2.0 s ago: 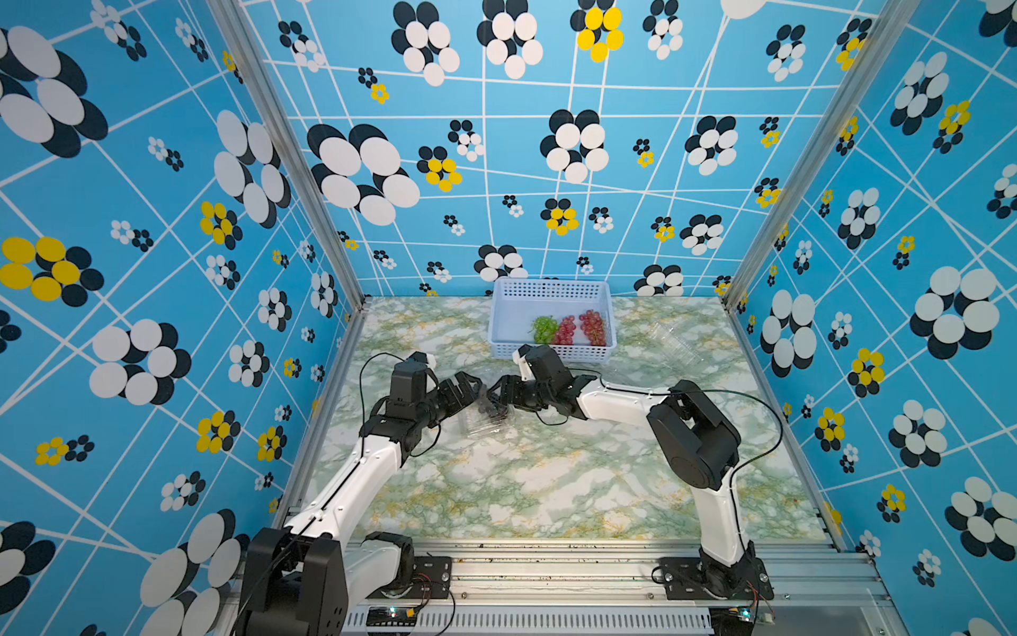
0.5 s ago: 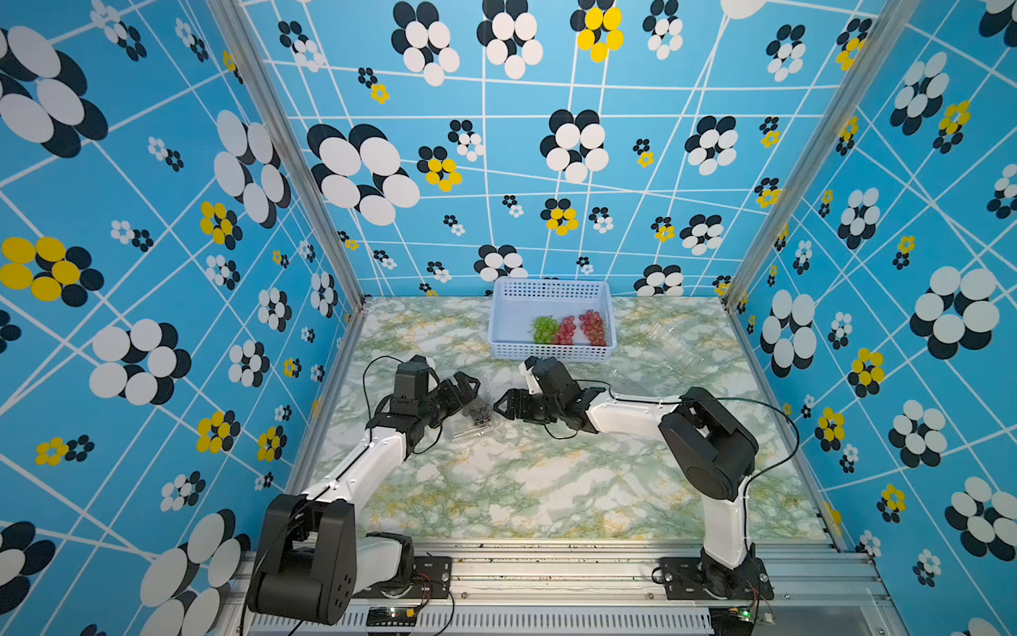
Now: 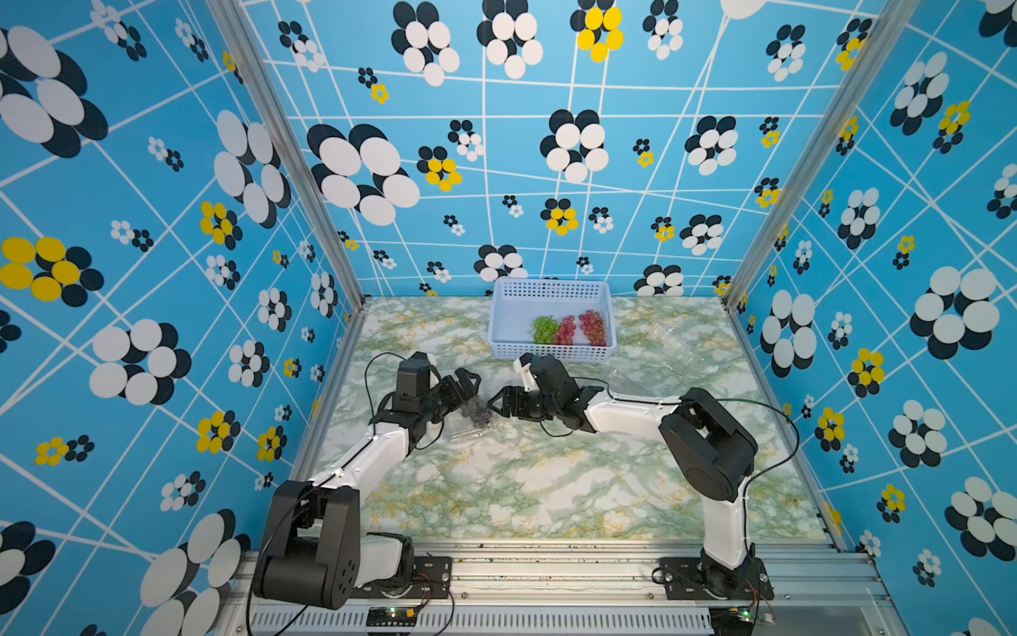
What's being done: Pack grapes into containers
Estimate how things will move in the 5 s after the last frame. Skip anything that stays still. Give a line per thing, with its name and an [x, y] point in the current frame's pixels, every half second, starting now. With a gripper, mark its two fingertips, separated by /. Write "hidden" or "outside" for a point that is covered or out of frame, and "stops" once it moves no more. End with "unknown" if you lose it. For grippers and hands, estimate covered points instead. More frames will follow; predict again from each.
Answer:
dark grape bunch: [478, 410] [472, 409] [476, 409] [481, 410] [481, 407] [481, 396] [478, 388] stops
clear clamshell container: [477, 415] [469, 415] [473, 415] [477, 415] [478, 412] [476, 407] [474, 397] [474, 390] stops
robot's left gripper: [454, 395]/[479, 376] [447, 392]/[471, 372] [439, 400]/[464, 380] [450, 416]/[472, 395] [447, 408]/[468, 386] [443, 393]/[462, 370] [438, 387]/[456, 363] [441, 362]/[458, 340] [457, 368]/[474, 346] stops
robot's right gripper: [488, 404]/[508, 408] [473, 399]/[491, 402] [472, 401]/[490, 404] [471, 398]/[489, 401] [465, 389]/[484, 392] [467, 377]/[484, 380] [460, 364]/[476, 368] [470, 364]/[486, 368] [475, 363]/[491, 367] [484, 363]/[502, 368] [498, 378]/[526, 385]

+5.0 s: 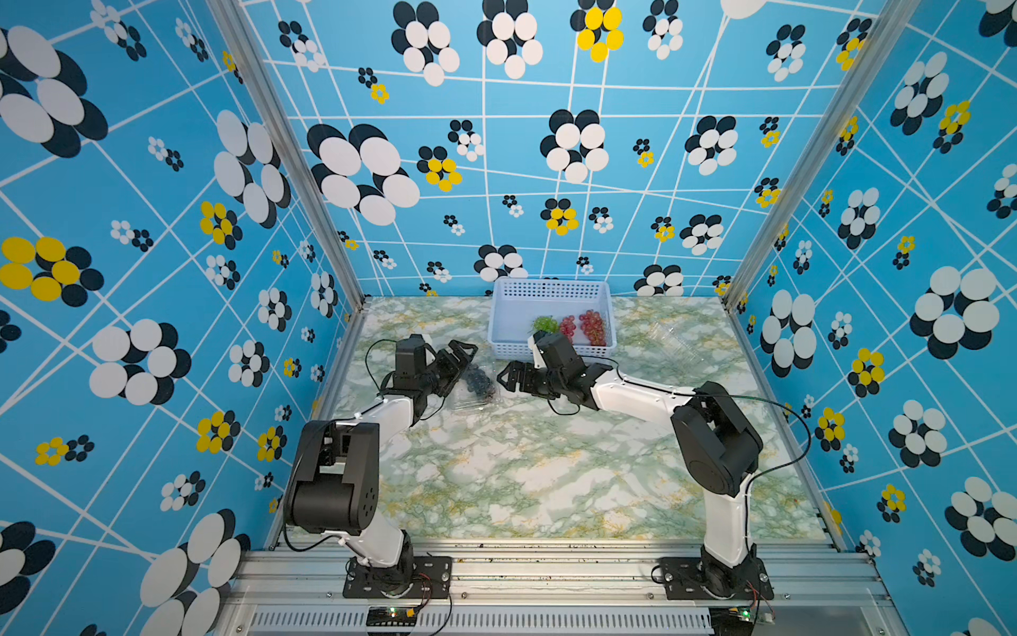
robot's right gripper: [498, 378]/[526, 385] [503, 390]/[533, 396] [496, 395]/[520, 400] [494, 400]/[515, 405] [493, 398]/[507, 401] [495, 402]/[504, 405] [493, 402]/[499, 404] [490, 401]/[494, 403] stops

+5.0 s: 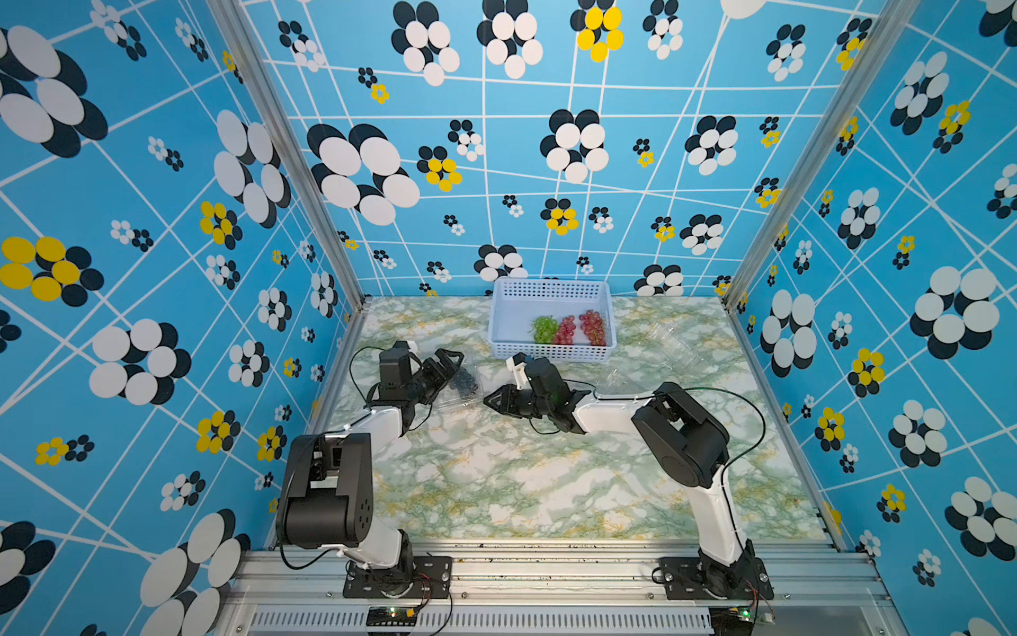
dark grape bunch: [462, 382] [460, 383] [457, 380] [452, 382] [450, 385] [450, 387] [450, 390] [450, 393] [450, 399] [450, 406] [449, 412]
robot's left gripper: [443, 376]/[461, 355] [440, 381]/[458, 358] [428, 384]/[447, 360] [422, 384]/[441, 359] [429, 368]/[450, 346] [435, 373]/[456, 350] [437, 382]/[459, 360] [431, 391]/[452, 368] [426, 394]/[447, 370] [428, 389]/[450, 365] [459, 389]/[482, 369]
robot's right gripper: [484, 401]/[491, 403] [479, 381]/[499, 386] [471, 382]/[487, 386] [450, 400]/[461, 403] [480, 381]/[498, 388] [466, 361]/[485, 369] [460, 353]/[477, 360] [462, 356]/[476, 362] [462, 363]/[473, 367] [461, 383]/[472, 387] [476, 368]/[489, 373]

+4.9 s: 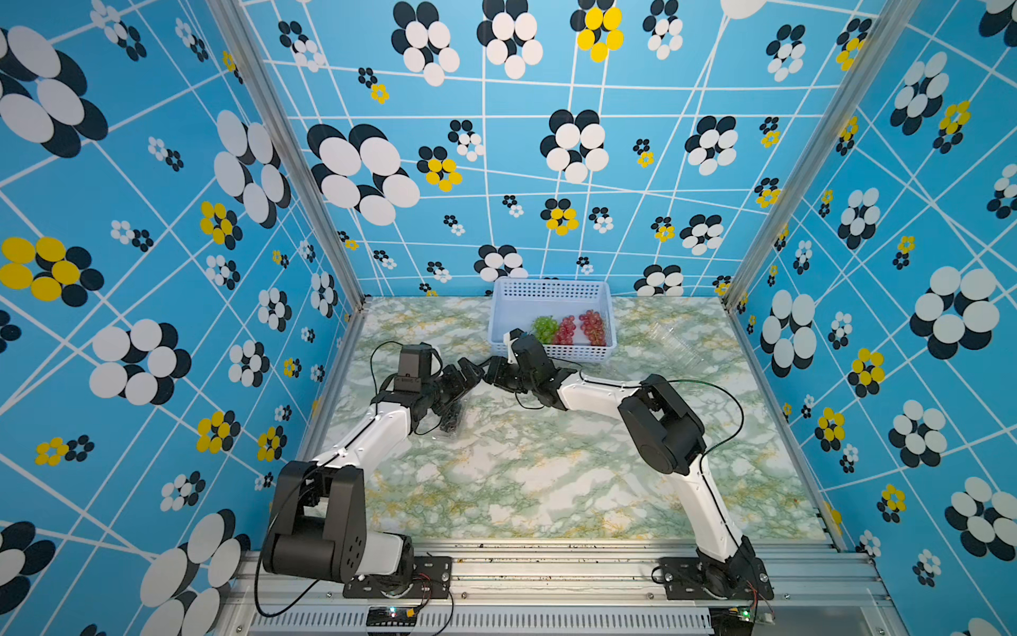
robot's left gripper: [458, 390]/[482, 369] [457, 394]/[480, 374] [452, 402]/[476, 381] [449, 405]/[473, 384] [447, 405]/[470, 384] [445, 405]/[468, 384] [443, 405]/[466, 384] [441, 405]/[464, 383] [440, 405]/[463, 384] [437, 403]/[459, 381] [420, 409]/[443, 383]
robot's right gripper: [475, 369]/[488, 375] [475, 371]/[487, 377] [469, 378]/[480, 383] [468, 376]/[479, 381] [461, 369]/[470, 373] [463, 375]/[470, 379] [462, 376]/[467, 379] [461, 376]/[465, 378] [462, 378]/[464, 379] [464, 378]/[472, 382] [471, 369]/[494, 376]

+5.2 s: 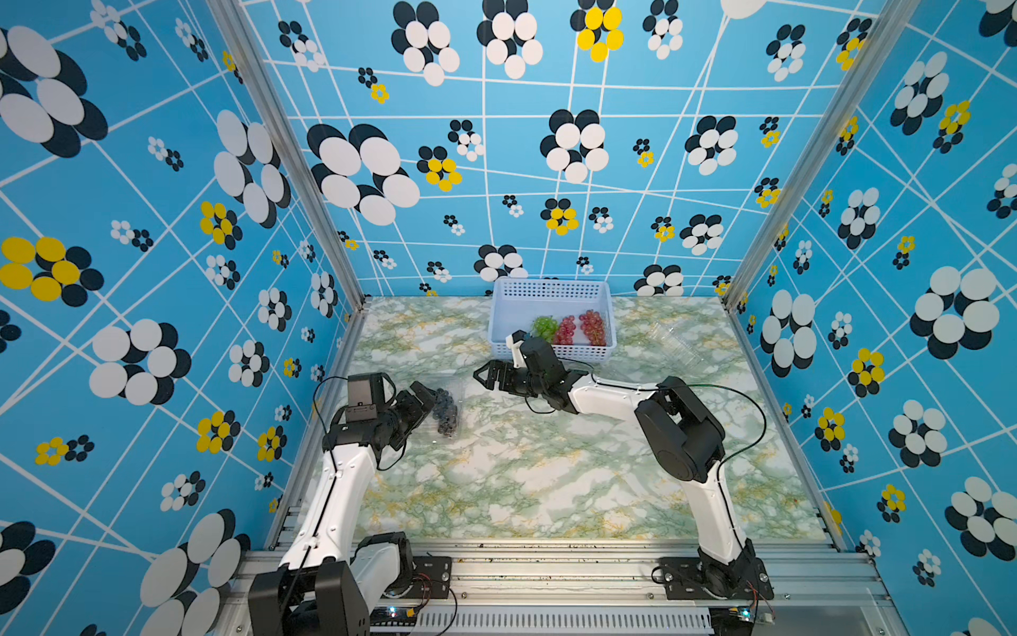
dark grape bunch: [445, 412] [442, 407] [444, 387] [451, 354] [454, 340] stops
clear clamshell container: [451, 405] [448, 401] [447, 383] [451, 352] [454, 340] stops
clear clamshell container: [629, 390] [629, 390] [629, 390] [629, 390] [629, 390] [629, 390] [628, 390] [624, 389] [611, 389] [613, 390] [642, 367]
robot's left gripper: [413, 420]/[437, 392] [429, 445]/[449, 414] [444, 417]/[462, 388] [448, 373]/[464, 347] [450, 364]/[471, 341] [479, 356]/[510, 347] [514, 370]/[546, 374] [517, 376]/[549, 381] [513, 382]/[544, 385] stops
robot's right gripper: [475, 374]/[500, 381] [485, 367]/[512, 372] [527, 345]/[556, 353] [565, 343]/[596, 353] [629, 344]/[662, 363] [667, 384]/[697, 411] [649, 397]/[669, 417] [630, 410]/[641, 418] [629, 416]/[630, 417] [636, 414]/[638, 415] [661, 401]/[662, 402]

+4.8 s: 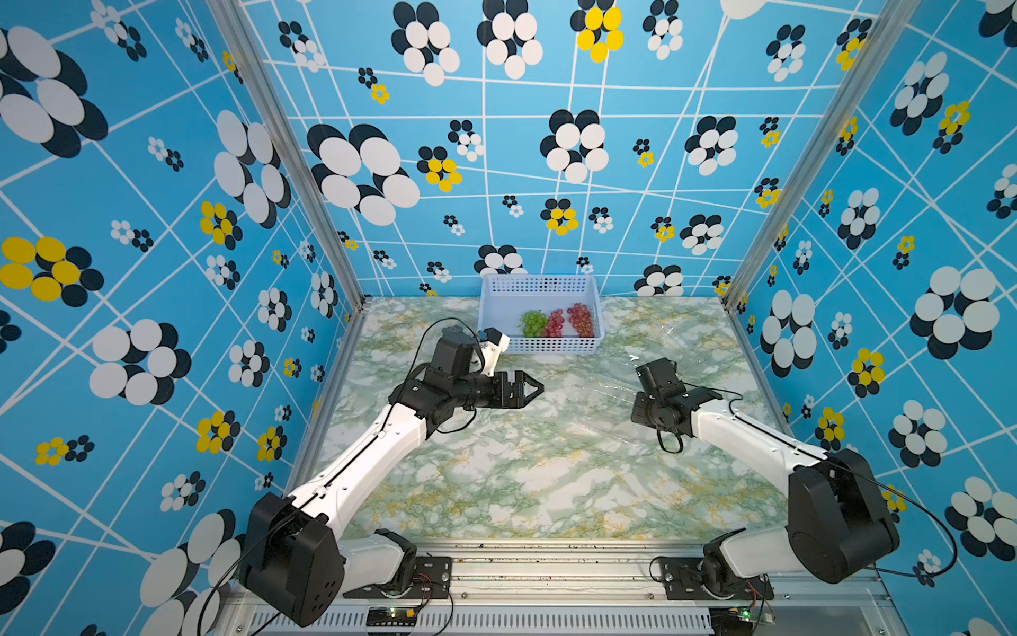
clear clamshell container: [621, 383] [674, 343] [619, 355] [565, 367] [542, 385] [542, 395] [539, 397] [540, 399] [539, 390] [537, 378] [534, 372]
robot's left gripper: [515, 387]/[543, 388] [513, 385]/[540, 386] [506, 381]/[534, 380] [495, 373]/[522, 370] stops
robot's right gripper: [648, 413]/[649, 413] [668, 385]/[669, 385] [642, 368]/[643, 369] [576, 386]/[578, 386] [567, 369]/[587, 366] [573, 380]/[610, 391] [551, 414]/[585, 428] [562, 418]/[579, 425] [585, 400]/[585, 401] [566, 383]/[568, 383] [562, 373]/[592, 370]

